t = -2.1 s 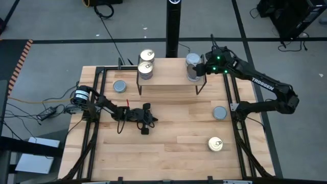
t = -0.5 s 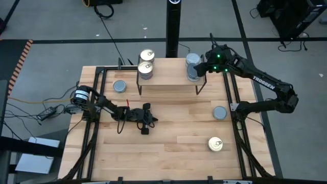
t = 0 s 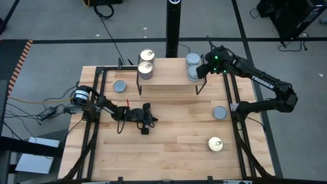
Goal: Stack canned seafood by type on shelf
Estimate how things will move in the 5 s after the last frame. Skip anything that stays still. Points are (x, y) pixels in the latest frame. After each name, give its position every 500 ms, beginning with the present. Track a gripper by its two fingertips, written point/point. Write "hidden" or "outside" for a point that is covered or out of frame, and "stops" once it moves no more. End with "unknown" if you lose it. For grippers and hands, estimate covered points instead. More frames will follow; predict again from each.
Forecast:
robot's right gripper: (197, 69)/(202, 67) (195, 74)/(196, 72) (189, 86)/(190, 85) (181, 103)/(181, 103) (180, 107)/(180, 107) (181, 114)/(181, 114) (184, 121)/(184, 121) (185, 124)/(185, 124) (188, 132)/(188, 132) (211, 148)/(211, 148) (216, 144)/(216, 144)

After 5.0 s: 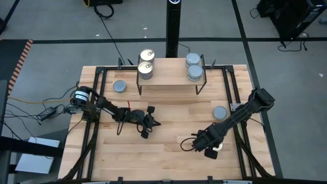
silver pull-tab can: (215, 144) (211, 142) hidden (181, 124) (181, 125) (180, 125) (175, 124) (173, 123) (171, 124) (167, 125) (165, 127)
robot's left gripper: (161, 124)/(161, 125) (161, 124)/(161, 125) (161, 124)/(161, 125) (161, 124)/(161, 124) (168, 123)/(168, 126) (169, 115)/(170, 119) (168, 113)/(170, 118) (166, 115)/(168, 119) (167, 117)/(167, 118) stops
robot's right gripper: (216, 144)/(216, 144) (210, 145)/(210, 145) (190, 132)/(190, 132) (174, 121)/(174, 120) (191, 131)/(191, 130) (186, 129)/(186, 128) (180, 128)/(180, 128) (179, 128)/(179, 128) stops

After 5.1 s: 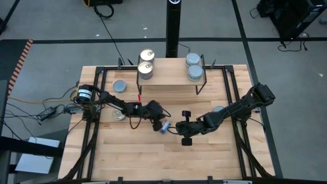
robot's left gripper: (165, 116)/(165, 117) (160, 112)/(160, 112) (155, 113)/(155, 113) (153, 120)/(153, 120) stops
robot's right gripper: (177, 129)/(177, 128) (177, 129)/(177, 128) (176, 129)/(176, 128) (172, 125)/(172, 124) (169, 124)/(169, 117) (168, 127)/(166, 117) (167, 128)/(162, 117) (167, 131)/(162, 119) (169, 132)/(162, 122) (170, 133)/(165, 125) (169, 132)/(165, 125)

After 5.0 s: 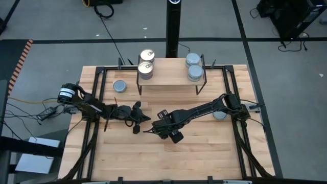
silver pull-tab can: hidden hidden hidden hidden (163, 98) (169, 83) (168, 78) (165, 77) (162, 75) (161, 73) (161, 72)
robot's right gripper: (169, 132)/(165, 125) (169, 132)/(165, 126) (168, 132)/(164, 126) (169, 128)/(165, 122) (165, 109)/(163, 102) (169, 88)/(170, 82) (166, 77)/(167, 71) (162, 78)/(163, 70) (159, 82)/(160, 73) (157, 86)/(157, 77) (166, 82)/(166, 82)

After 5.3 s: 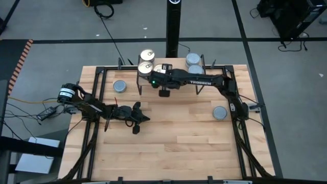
robot's left gripper: (150, 120)/(150, 120) (150, 120)/(150, 120) (150, 120)/(150, 120) (149, 122)/(149, 122) (152, 122)/(152, 122) (139, 112)/(139, 113) (126, 98)/(126, 98) (122, 90)/(123, 90) stops
robot's right gripper: (163, 79)/(163, 79) (162, 74)/(162, 74) (163, 78)/(163, 77) (161, 99)/(161, 99) (170, 113)/(170, 113) (180, 117)/(180, 117) stops

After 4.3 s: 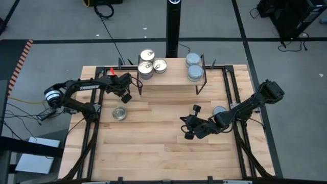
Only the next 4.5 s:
blue-gray lidded can: hidden hidden hidden hidden hidden (126, 81) (126, 82) (122, 79) (120, 74) (126, 72)
robot's left gripper: (122, 92)/(123, 92) (122, 91)/(122, 92) (126, 90)/(126, 90) (124, 82)/(126, 84) (122, 78)/(127, 85) (122, 78)/(127, 84) (121, 81)/(124, 85) (117, 81)/(120, 84) (111, 75)/(115, 78) (120, 72)/(122, 74)

